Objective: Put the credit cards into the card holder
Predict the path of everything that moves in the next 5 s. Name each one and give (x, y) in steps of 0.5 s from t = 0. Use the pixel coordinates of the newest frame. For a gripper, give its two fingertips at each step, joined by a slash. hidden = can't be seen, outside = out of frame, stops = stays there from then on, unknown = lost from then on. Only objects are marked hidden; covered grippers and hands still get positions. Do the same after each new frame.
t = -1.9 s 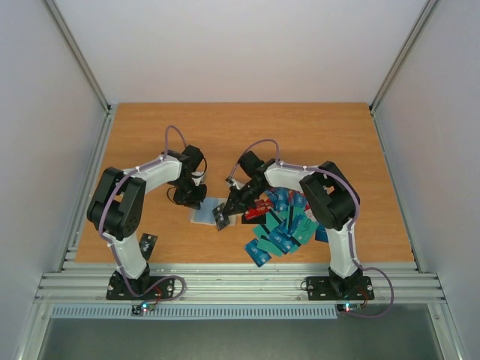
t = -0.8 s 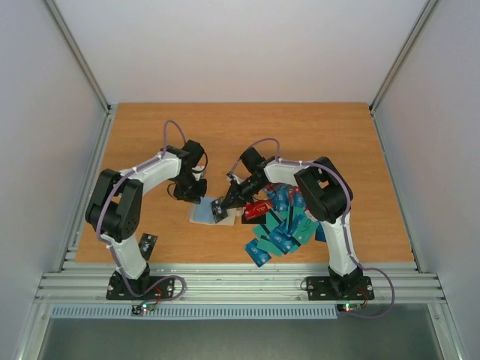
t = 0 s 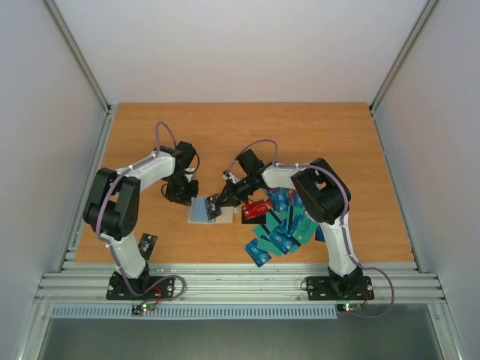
robot's left gripper: (190, 204)/(192, 204) (190, 212)/(192, 212) (192, 214)/(194, 214) (193, 215)/(195, 215) (193, 215)/(195, 215) (193, 215)/(195, 215) (194, 215)/(195, 215) (195, 215)/(196, 215) (197, 215)/(198, 214) (195, 210)/(196, 210) (202, 205)/(204, 205)
robot's right gripper: (216, 207)/(216, 207) (213, 208)/(213, 208) (212, 208)/(212, 208) (211, 209)/(211, 209) (210, 209)/(210, 209) (208, 210)/(208, 210) (207, 213)/(208, 213) (210, 215)/(213, 214) (215, 215)/(220, 213) (213, 209)/(216, 208) (215, 213)/(217, 212)

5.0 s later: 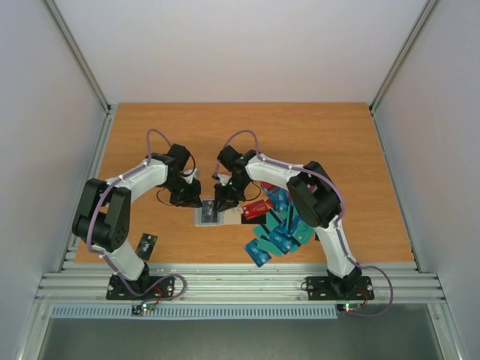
black VIP card: (209, 211) (209, 211) (209, 212) (209, 212) (209, 212) (209, 211) (211, 210) (208, 206) (204, 202) hidden hidden
beige card holder with clear sleeves: (217, 212) (217, 212) (217, 212) (217, 212) (217, 212) (217, 212) (215, 211) (210, 208) (203, 203) stops
robot's left gripper: (201, 206)/(203, 205) (205, 204)/(206, 203) (205, 205)/(207, 205) (200, 207)/(206, 205) (203, 207)/(210, 205) (206, 206)/(210, 205) (210, 203)/(210, 203) (208, 196)/(208, 196) (203, 194)/(204, 194) (205, 195)/(208, 196) (215, 198)/(225, 200)
robot's right gripper: (215, 212)/(217, 211) (217, 214)/(217, 214) (217, 214)/(217, 214) (217, 214)/(217, 214) (217, 214)/(217, 214) (217, 214)/(217, 214) (216, 214)/(217, 214) (218, 209)/(223, 208) (236, 204)/(242, 202) (251, 204)/(257, 203) (260, 208)/(266, 206)

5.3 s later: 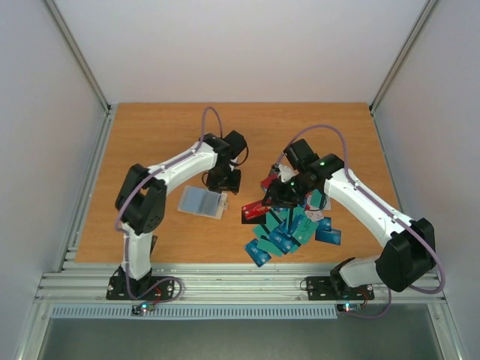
robot's left gripper: (223, 192)/(237, 193) (208, 197)/(221, 197) (238, 198)/(248, 200) (246, 203)/(256, 205) (249, 209)/(259, 210) (252, 215)/(260, 215) (254, 217)/(262, 215) (247, 205)/(257, 206) (248, 212)/(257, 212) (251, 213)/(260, 212) (252, 216)/(261, 214)
robot's right gripper: (263, 207)/(269, 205) (267, 204)/(274, 202) (272, 212)/(280, 214) (267, 214)/(275, 218) (263, 213)/(270, 217) (260, 209)/(266, 214) (259, 207)/(264, 211) (264, 213)/(271, 216) (261, 210)/(267, 213) (256, 205)/(262, 208) (259, 204)/(264, 206)

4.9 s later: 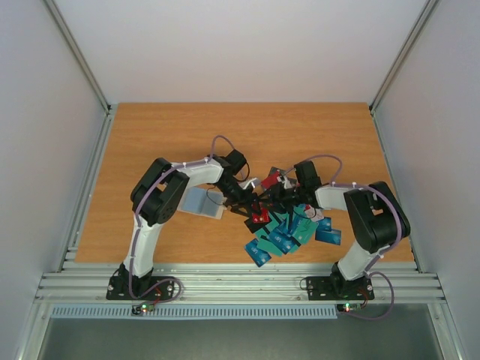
blue VIP card: (257, 253) (257, 253) (257, 253) (258, 253) (259, 253) (259, 254) (259, 253) (259, 252) (257, 248) (261, 234) (263, 178)
robot's left gripper: (253, 215)/(261, 214) (246, 213)/(255, 214) (247, 227)/(255, 228) (246, 236)/(255, 237) (248, 241)/(256, 241) (251, 246)/(258, 246) (251, 247)/(258, 247) (250, 247)/(258, 247) (245, 246)/(254, 247) (239, 215)/(251, 217) (217, 197)/(230, 194)
robot's right gripper: (256, 203)/(261, 205) (267, 218)/(273, 218) (277, 242)/(285, 244) (270, 263)/(281, 265) (255, 265)/(267, 266) (255, 264)/(267, 266) (261, 264)/(267, 265) (263, 261)/(266, 262) (259, 256)/(259, 256) (260, 243)/(260, 243) (263, 187)/(263, 187)

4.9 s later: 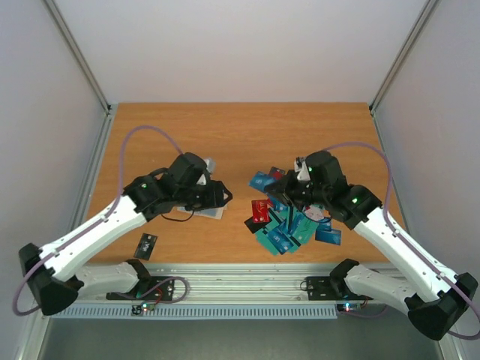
blue VIP card: (263, 182) (256, 146) (253, 119) (251, 113) (246, 117) (246, 119) (246, 120) (245, 125) (243, 146) (250, 169) (255, 172)
robot's left gripper: (218, 199)/(232, 197) (227, 166)/(237, 161) (244, 138)/(249, 133) (247, 134)/(249, 131) (249, 131)/(251, 130) (240, 135)/(241, 133) (244, 132)/(245, 131) (245, 129)/(245, 129) (241, 153)/(241, 153) (247, 175)/(247, 175) (251, 177)/(251, 177)
robot's right gripper: (264, 192)/(264, 192) (255, 153)/(255, 153) (256, 131)/(256, 131) (254, 129)/(254, 129) (249, 137)/(249, 137) (252, 134)/(252, 134) (251, 138)/(251, 138) (249, 144)/(251, 143) (268, 168)/(275, 161) (270, 175)/(268, 172) (265, 180)/(264, 179)

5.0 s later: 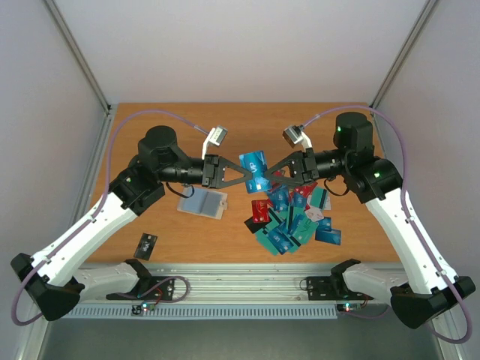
blue VIP card: (255, 172) (255, 172) (241, 185) (227, 199) (215, 202) (211, 204) (208, 203) (208, 203) (209, 203) (208, 202) (206, 201)
robot's left gripper: (251, 177)/(251, 177) (252, 178)/(252, 178) (219, 175)/(226, 174) (189, 192)/(196, 190) (185, 196)/(191, 194) (186, 197)/(189, 196) (184, 196)/(187, 196) (185, 199)/(188, 199) stops
robot's right gripper: (266, 180)/(264, 178) (262, 180)/(262, 180) (255, 193)/(255, 193) (229, 205)/(229, 205) (217, 206)/(217, 206) (213, 207)/(213, 207) (210, 206)/(210, 206) stops

